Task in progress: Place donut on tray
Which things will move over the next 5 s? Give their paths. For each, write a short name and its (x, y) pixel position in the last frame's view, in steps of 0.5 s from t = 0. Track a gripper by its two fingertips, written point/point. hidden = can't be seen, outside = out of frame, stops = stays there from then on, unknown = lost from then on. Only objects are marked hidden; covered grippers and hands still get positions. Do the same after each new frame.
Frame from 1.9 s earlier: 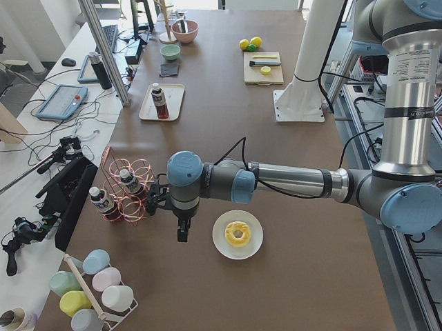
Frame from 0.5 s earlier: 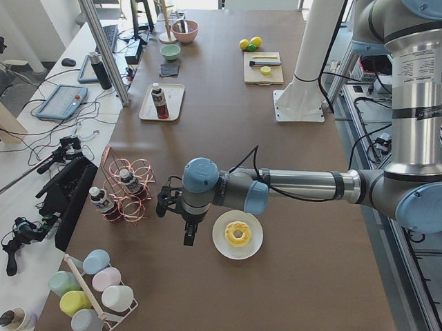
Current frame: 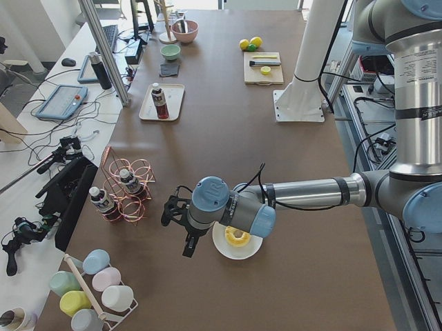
white round plate: (238, 234) (238, 234) (238, 234) (238, 234) (238, 234) (238, 233) (239, 232) (234, 200) (229, 166) (223, 132) (225, 113)
robot's left gripper: (187, 250)/(195, 225) (189, 252)/(198, 228) (205, 272)/(214, 248) (220, 270)/(227, 249) (224, 265)/(230, 249) (228, 262)/(232, 253) (231, 255)/(231, 255) (224, 232)/(224, 231) (215, 190)/(215, 189) (219, 155)/(219, 155) (215, 122)/(215, 122)
robot's right gripper: (224, 3)/outside (223, 2)/outside (219, 7)/(219, 2) (218, 11)/(218, 6) (218, 11)/(218, 6) (218, 11)/(218, 5) (218, 11)/(218, 5) (218, 11)/(218, 5) (212, 14)/(213, 9) (208, 27)/(211, 23) (210, 41)/(214, 38)

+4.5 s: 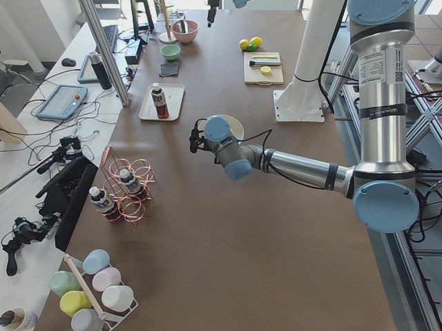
white round plate: (223, 132) (225, 113) (226, 94) (227, 76) (227, 75) (227, 73) (227, 72) (223, 71) (216, 70) (203, 75) (185, 84)
yellow donut: hidden hidden hidden (227, 77) (227, 76) (227, 74) (227, 73) (224, 72) (216, 71) (203, 75) (186, 84)
robot's left gripper: (219, 155)/(219, 155) (215, 122)/(215, 122) (226, 97)/(226, 97) (231, 88)/(231, 88) (231, 85)/(231, 85) (231, 84)/(231, 84) (231, 84)/(231, 84) (231, 84)/(231, 82) (223, 90)/(224, 77) (213, 100)/(215, 84) (213, 103)/(216, 87)
robot's right gripper: (208, 27)/(211, 23) (210, 41)/(214, 38) (223, 51)/(227, 47) (231, 58)/(234, 55) (233, 62)/(236, 59) (234, 65)/(236, 63) (235, 64)/(236, 64) (234, 62)/(234, 62) (231, 61)/(231, 61) (210, 59)/(210, 59) (183, 73)/(184, 73)

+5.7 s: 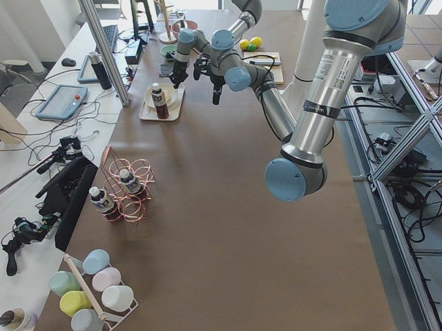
robot's left gripper: (216, 104)/(219, 89) (216, 107)/(219, 91) (204, 130)/(211, 114) (176, 176)/(188, 158) (169, 219)/(183, 198) (177, 240)/(189, 217) (181, 248)/(191, 224) (182, 248)/(192, 224) (183, 245)/(193, 221) stops
robot's right gripper: (174, 88)/(175, 87) (169, 83)/(178, 81) (178, 56)/(186, 51) (197, 24)/(200, 17) (213, 2)/outside outside stops

